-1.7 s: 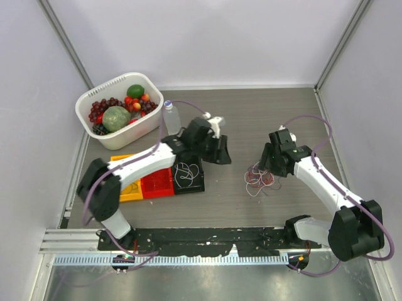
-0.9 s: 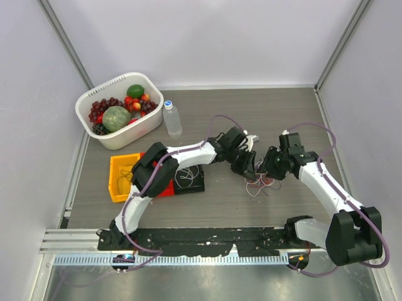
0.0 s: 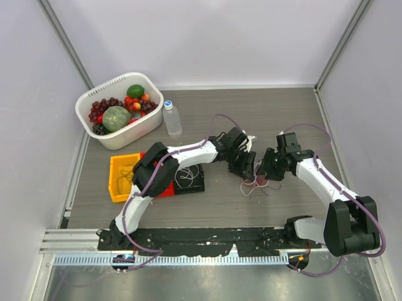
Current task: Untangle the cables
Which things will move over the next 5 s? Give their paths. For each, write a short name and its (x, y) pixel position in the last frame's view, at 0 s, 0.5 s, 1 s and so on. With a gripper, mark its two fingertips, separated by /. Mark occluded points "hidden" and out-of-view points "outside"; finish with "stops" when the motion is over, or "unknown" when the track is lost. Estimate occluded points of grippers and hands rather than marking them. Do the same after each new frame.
long white cable: (254, 179) (254, 179) (254, 179) (253, 180) (253, 175) (260, 176) (263, 177) stops
thin purple cable: (256, 176) (256, 176) (256, 176) (255, 176) (253, 169) (252, 173) (252, 175) (252, 175) (252, 175) (244, 164) (229, 150)
robot's left gripper: (245, 177)/(253, 179) (241, 175)/(249, 178) (242, 177)/(246, 179) (245, 177)/(245, 178) (246, 166)/(246, 166) (243, 113)/(244, 114) (240, 93)/(251, 102) (240, 164)/(250, 169) (246, 171)/(254, 174) (248, 169)/(249, 169) (245, 130)/(246, 131)
robot's right gripper: (257, 174)/(265, 177) (256, 175)/(264, 179) (256, 175)/(264, 179) (252, 177)/(261, 181) (253, 175)/(258, 177) (267, 177)/(273, 180) (265, 172)/(276, 177) (261, 171)/(272, 176) (257, 173)/(268, 177) (253, 176)/(262, 180) (259, 180)/(265, 183)

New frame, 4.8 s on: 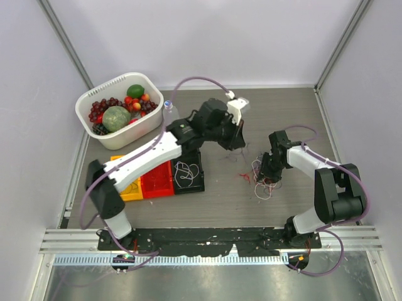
red cable: (257, 179) (257, 181) (256, 183) (256, 183) (255, 183) (254, 183) (254, 181) (251, 173) (249, 164) (249, 147) (245, 119)
long white cable: (263, 178) (264, 178) (264, 178) (264, 178) (263, 179) (261, 181) (261, 181) (260, 180) (259, 179) (261, 176) (262, 169)
short white cable: (261, 174) (262, 174) (262, 174) (262, 174) (261, 175) (260, 177) (260, 177) (259, 176) (258, 174) (259, 172) (258, 165)
thin purple cable: (238, 155) (208, 139) (176, 133) (130, 171) (128, 176) stops
robot's left gripper: (245, 145)/(245, 145) (239, 103)/(240, 104) (170, 125)/(171, 126) (125, 151)/(126, 150) (121, 157)/(137, 151) (193, 146)/(207, 149) (239, 178)/(249, 183) (239, 188)/(240, 189) (236, 167)/(236, 167) (238, 135)/(239, 135) (232, 90)/(233, 91)
robot's right gripper: (258, 180)/(264, 183) (259, 180)/(265, 183) (260, 179)/(266, 181) (259, 179)/(265, 181) (257, 179)/(266, 182) (251, 172)/(258, 175) (259, 174)/(270, 178) (255, 181)/(263, 184) (258, 182)/(266, 185) (258, 181)/(270, 186) (261, 180)/(273, 185)

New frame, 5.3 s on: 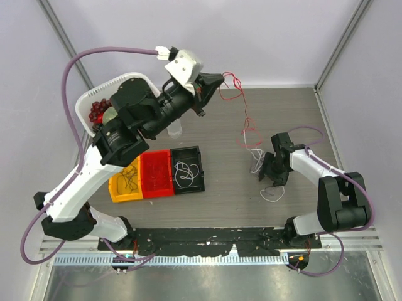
red cable: (240, 103) (220, 81) (214, 77) (228, 80) (242, 83) (250, 83) (261, 84) (267, 84) (259, 78) (204, 91) (185, 123)
long white cable: (261, 164) (247, 161) (236, 162) (228, 163) (219, 163) (214, 162) (219, 161) (233, 160) (244, 158) (251, 162) (253, 164)
short white cable: (256, 159) (240, 164) (231, 161) (229, 166) (227, 170) stops
thin purple cable: (267, 179) (258, 172) stops
robot's left gripper: (224, 77)/(225, 78) (199, 36)/(201, 37) (191, 34)/(192, 34) (183, 26)/(185, 27) (233, 45)/(235, 45) (246, 42)/(247, 43) (263, 37)/(264, 38) (267, 33)/(268, 34) (254, 37)/(255, 38) (182, 44)/(183, 45) (174, 118)/(175, 118)
robot's right gripper: (261, 180)/(273, 185) (264, 179)/(276, 185) (263, 179)/(275, 184) (252, 147)/(266, 151) (242, 149)/(252, 145) (239, 145)/(249, 142) (237, 148)/(246, 143) (237, 152)/(245, 146) (258, 135)/(258, 135) (276, 150)/(276, 150) (277, 151)/(277, 151)

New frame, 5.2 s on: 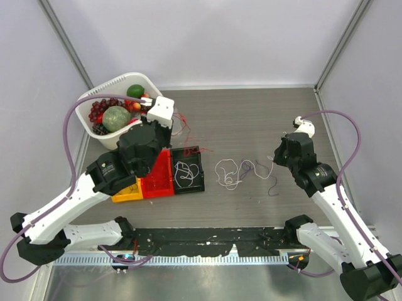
red cable: (186, 134) (159, 122) (168, 139) (157, 140) (155, 154) (157, 170) (157, 174) stops
long white cable: (253, 164) (253, 164) (253, 164) (252, 164) (252, 164) (252, 163) (251, 161) (246, 150) (242, 115) (241, 78) (239, 86)
robot's left gripper: (168, 119)/(169, 119) (151, 102)/(152, 102) (151, 120)/(152, 121) (142, 117)/(143, 117) (144, 133)/(145, 133) (148, 165)/(149, 164) (145, 174)/(159, 169) (150, 154)/(169, 148) (195, 135)/(209, 142) (206, 124)/(216, 133) (221, 109)/(231, 118)
robot's right gripper: (277, 151)/(277, 151) (276, 152)/(276, 152) (275, 152)/(275, 152) (274, 152)/(274, 152) (273, 152)/(273, 152) (272, 153)/(272, 153) (269, 147)/(269, 147) (250, 129)/(250, 129) (249, 79)/(249, 79) (250, 41)/(250, 41) (241, 52)/(241, 52)

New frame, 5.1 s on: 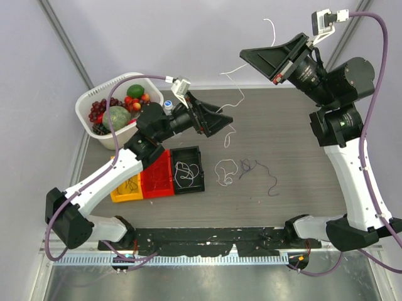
long white cable: (239, 87) (230, 103) (233, 104) (229, 105) (218, 122) (196, 143) (191, 158) (188, 164) (191, 168) (190, 171) (190, 172)
robot's left gripper: (222, 109)/(232, 118) (235, 102)/(240, 109) (227, 101)/(236, 108) (222, 98)/(232, 109) (233, 98)/(234, 98) (199, 114)/(200, 114) (191, 131)/(191, 131) (181, 151)/(182, 151) (185, 161)/(186, 161) (176, 158)/(191, 156) (200, 143)/(213, 145)
robot's right gripper: (241, 52)/(241, 52) (236, 61)/(236, 61) (236, 68)/(236, 68) (236, 70)/(236, 70) (237, 77)/(238, 77) (248, 106)/(262, 109) (250, 111)/(265, 115) (249, 114)/(264, 117) (248, 118)/(263, 122) (249, 122)/(264, 126) (245, 129)/(260, 132)

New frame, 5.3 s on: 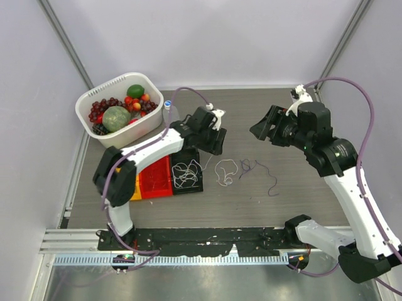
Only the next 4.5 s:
short white cable: (226, 172) (226, 172) (226, 172) (226, 172) (226, 172) (226, 172) (224, 173) (227, 160) (227, 142) (202, 142)
robot's left gripper: (210, 147)/(221, 152) (206, 154)/(216, 159) (213, 156)/(214, 156) (196, 142)/(197, 143) (185, 156)/(189, 157) (203, 149)/(217, 155) (229, 176)/(235, 182) (230, 166)/(230, 167) (229, 121)/(230, 121) (205, 128)/(206, 128)
robot's right gripper: (252, 129)/(266, 132) (258, 130)/(273, 135) (258, 131)/(273, 135) (255, 131)/(270, 135) (252, 131)/(267, 134) (254, 131)/(269, 134) (255, 131)/(270, 134) (254, 132)/(270, 135) (245, 142)/(259, 142) (245, 141)/(260, 141)

